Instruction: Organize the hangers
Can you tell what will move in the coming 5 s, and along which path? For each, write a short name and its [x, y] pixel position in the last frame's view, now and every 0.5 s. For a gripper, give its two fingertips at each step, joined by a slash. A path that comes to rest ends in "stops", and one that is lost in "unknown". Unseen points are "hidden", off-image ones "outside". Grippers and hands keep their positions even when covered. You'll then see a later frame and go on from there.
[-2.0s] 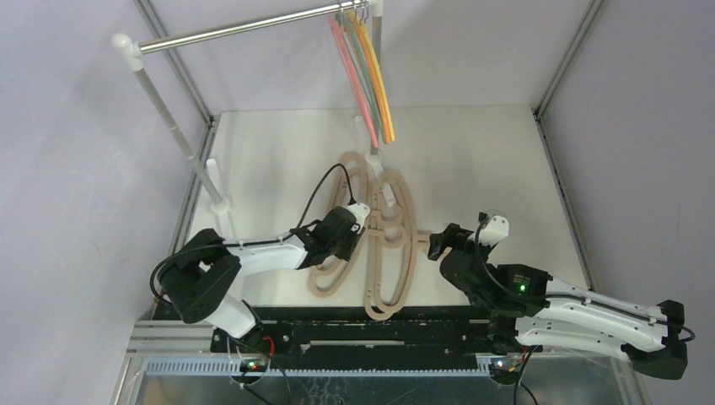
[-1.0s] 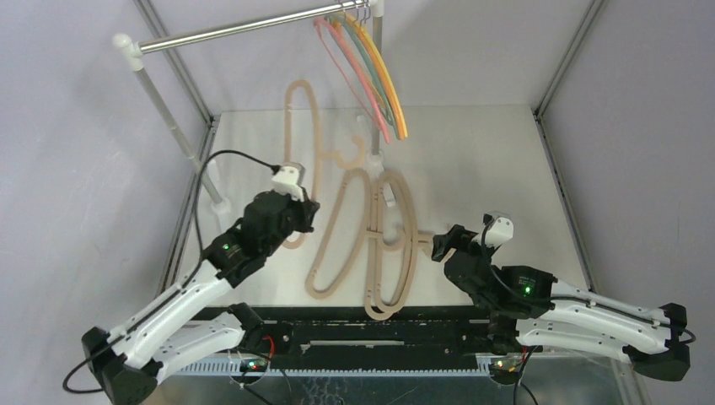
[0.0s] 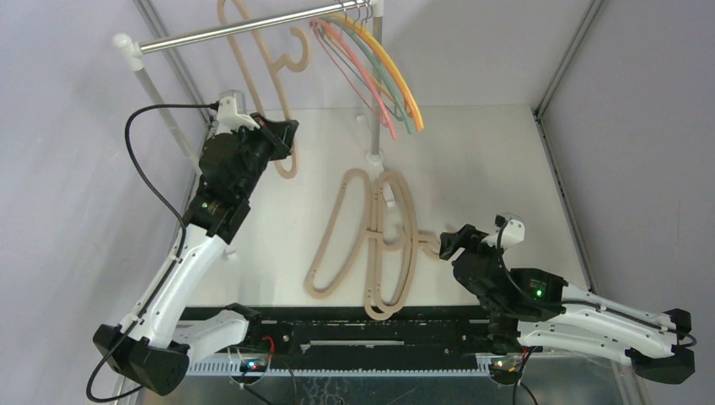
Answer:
beige plastic hanger: [266, 76] [280, 61] [294, 58] [316, 59] [319, 65] [322, 71] [323, 73] stops
beige plastic hanger: [349, 233] [349, 233] [349, 233] [349, 233] [349, 233] [349, 233] [349, 233] [348, 233] [345, 236] [337, 239] [289, 200]
robot's left gripper: [294, 121]/[294, 121] [304, 102]/[304, 102] [315, 89]/[315, 89] [321, 86]/[334, 79] [309, 134]/[333, 131] [307, 192]/[330, 192] [338, 242]/[355, 247] [343, 253]/[363, 262] [356, 254]/[358, 255] [344, 258]/[344, 258] [295, 216]/[295, 216]
robot's right gripper: [443, 234]/[468, 241] [447, 232]/[472, 240] [450, 231]/[475, 240] [452, 233]/[478, 242] [448, 234]/[477, 244] [441, 233]/[470, 243] [439, 233]/[468, 242] [445, 235]/[473, 244] [449, 237]/[478, 247] stops

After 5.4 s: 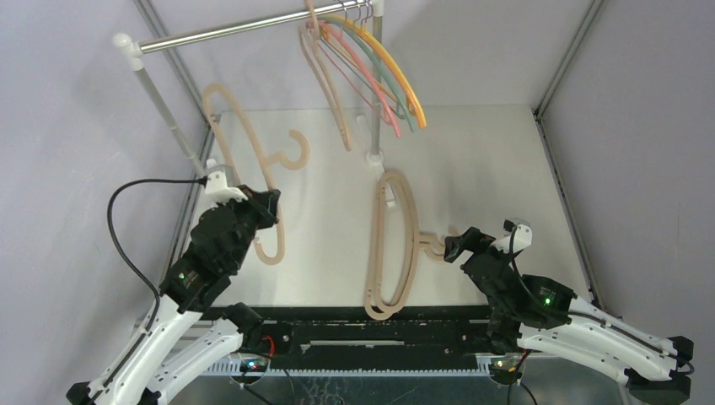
beige plastic hanger: [324, 76] [325, 75] [325, 73] [324, 70] [324, 67] [324, 61] [327, 67] [324, 69] [319, 73] stops
beige plastic hanger: [250, 168] [256, 106] [262, 76] [273, 65] [274, 58] [285, 56] [285, 59] [290, 65] [300, 75] [301, 76] [305, 78]
robot's left gripper: [276, 190]/[276, 190] [280, 125]/[280, 125] [286, 97]/[286, 97] [296, 83]/[296, 83] [289, 65]/[289, 65] [305, 64]/[306, 62] [315, 77]/[324, 69] [298, 120]/[318, 112] [327, 187]/[349, 188] [381, 261]/[402, 272] [409, 262]/[429, 275]

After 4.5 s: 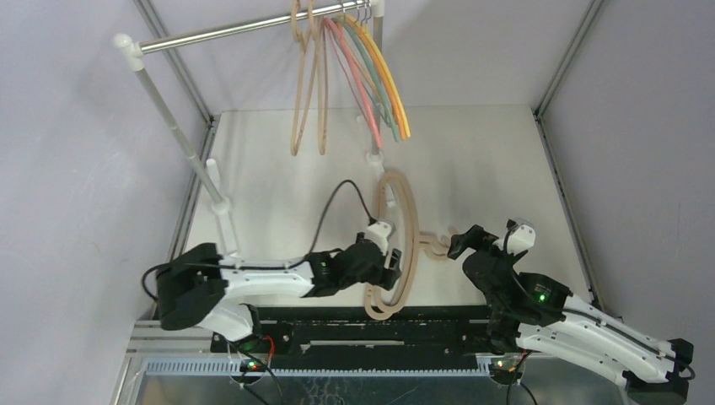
beige plastic hanger: [301, 76] [305, 78] [311, 78] [315, 77] [313, 76] [312, 76] [312, 75] [316, 77] [312, 74] stops
beige plastic hanger: [399, 243] [399, 243] [398, 242] [398, 241] [394, 240] [385, 239] [373, 232] [321, 210] [270, 189] [228, 144] [245, 104]
robot's left gripper: [378, 260]/[400, 271] [409, 261]/[430, 275] [401, 268]/[417, 278] [405, 270]/[410, 273] [396, 270]/[400, 273] [392, 265]/[396, 267] [369, 260]/[373, 262] [320, 240]/[324, 240] [280, 220]/[284, 219] [255, 178]/[259, 177] [268, 137]/[271, 136]

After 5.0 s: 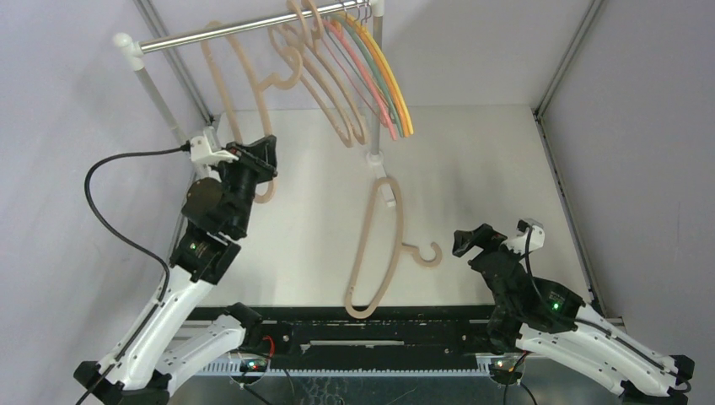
beige plastic hanger: [245, 104] [235, 81] [230, 72] [250, 72] [269, 84] [266, 85] [267, 84] [271, 82] stops
beige plastic hanger: [384, 247] [384, 247] [384, 247] [384, 247] [384, 247] [384, 247] [384, 247] [384, 247] [387, 247] [392, 245] [367, 229]
robot's left gripper: [268, 137]/[272, 135] [258, 113]/[261, 111] [253, 98]/[254, 96] [269, 98]/[270, 95] [274, 127]/[288, 121] [305, 195]/[323, 195] [352, 255]/[370, 265] [382, 271]/[398, 284] [384, 279]/[396, 289] [392, 283]/[392, 283] [377, 266]/[377, 266]

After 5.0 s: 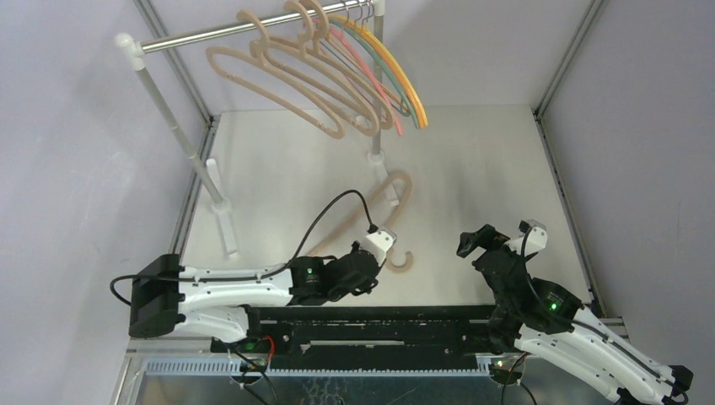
beige plastic hanger: [364, 227] [364, 227] [365, 227] [367, 229] [370, 238] [338, 215] [274, 201] [240, 159] [235, 114] [229, 85] [219, 76]
robot's left gripper: [376, 265]/[376, 265] [350, 260]/[366, 271] [357, 246]/[370, 260] [371, 249]/[378, 257] [376, 256]/[376, 256] [347, 232]/[347, 232] [289, 217]/[289, 217] [260, 174]/[260, 174] [258, 123]/[258, 123] [247, 95]/[247, 95] [236, 84]/[236, 84]
robot's right gripper: [464, 234]/[493, 248] [458, 234]/[487, 247] [458, 232]/[488, 245] [459, 232]/[489, 245] [461, 232]/[490, 246] [458, 233]/[488, 246] [451, 232]/[481, 243] stops

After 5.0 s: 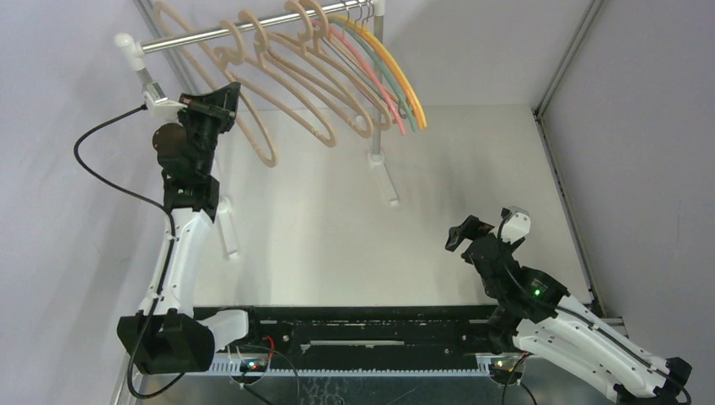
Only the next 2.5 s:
beige plastic hanger: [274, 82] [272, 80] [270, 78] [273, 83] [274, 84] [259, 86]
beige plastic hanger: [219, 76] [214, 67] [213, 68] [222, 83] [231, 89] [234, 87]
robot's left gripper: [236, 84]/[236, 84] [229, 68]/[229, 68] [228, 78]/[230, 73] [227, 109]/[245, 93] [230, 157]/[254, 147] [266, 200]/[293, 194]
robot's right gripper: [453, 229]/[484, 240] [453, 231]/[484, 243] [453, 233]/[484, 245] [452, 233]/[483, 245] [438, 223]/[470, 230] [428, 206]/[462, 209]

